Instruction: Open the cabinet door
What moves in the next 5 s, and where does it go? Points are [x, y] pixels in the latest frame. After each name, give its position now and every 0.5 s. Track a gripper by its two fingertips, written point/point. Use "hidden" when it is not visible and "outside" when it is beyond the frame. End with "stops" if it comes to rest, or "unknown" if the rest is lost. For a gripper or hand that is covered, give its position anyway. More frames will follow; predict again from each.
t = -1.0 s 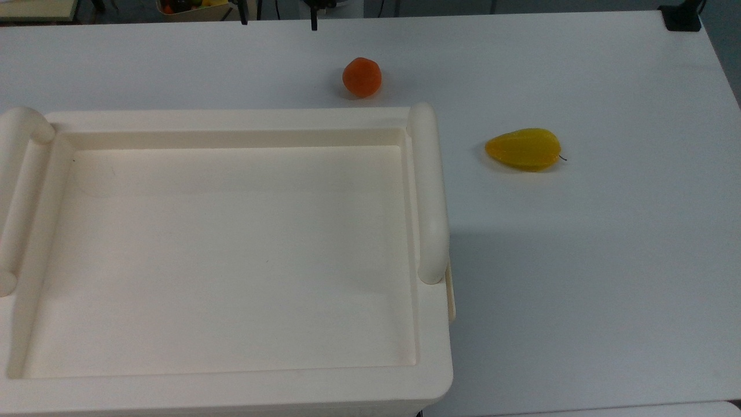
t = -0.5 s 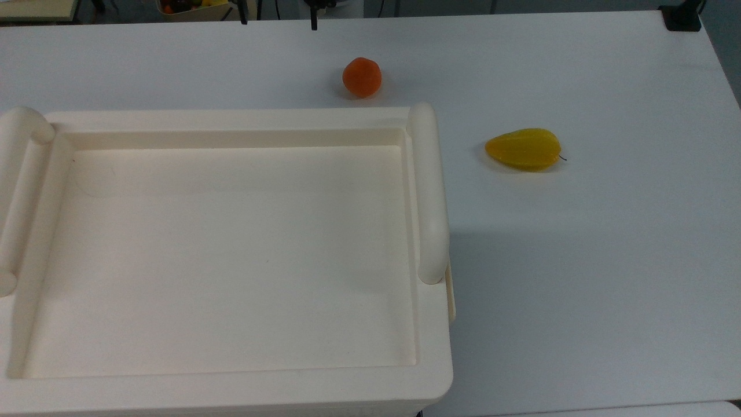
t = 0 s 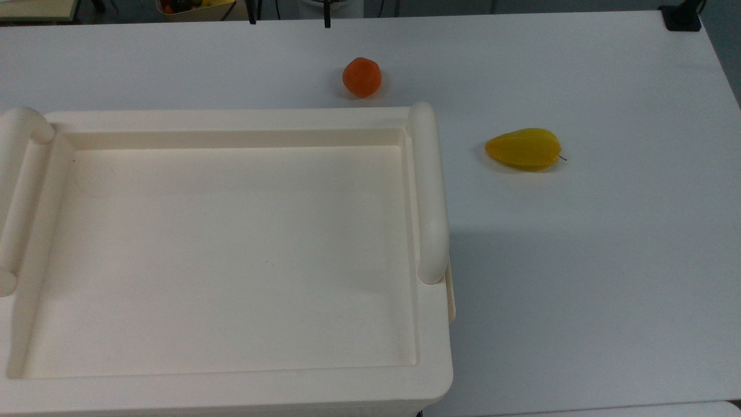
gripper: [260, 21]/[327, 24] [306, 92]/[376, 90] [327, 146]/[401, 143] [331, 162]/[392, 160] [340, 165]/[382, 164] [355, 166]/[377, 165] [359, 166]/[374, 165] [359, 160]/[370, 160] [358, 152]/[369, 151] [344, 137]/[377, 136] [318, 81]/[388, 82]

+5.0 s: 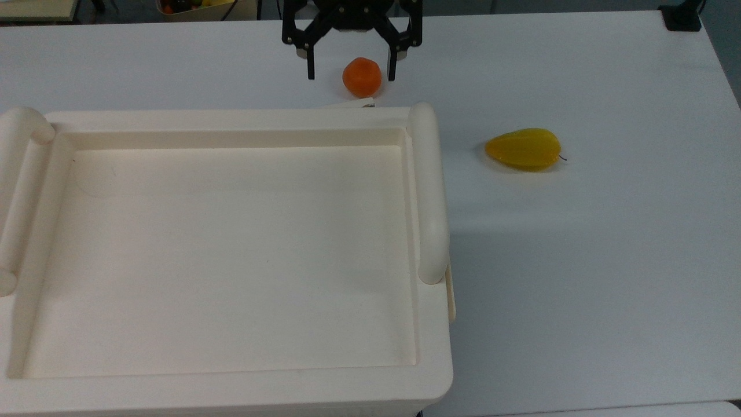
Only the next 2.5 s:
cream cabinet door: [252, 147] [251, 143] [249, 140] [245, 134] [228, 110] [208, 91]
gripper: [316, 74]/[388, 75] [313, 40]/[396, 40] [345, 74]/[433, 70] [358, 100]/[439, 95] [339, 64]/[416, 62] [309, 25]/[380, 27]

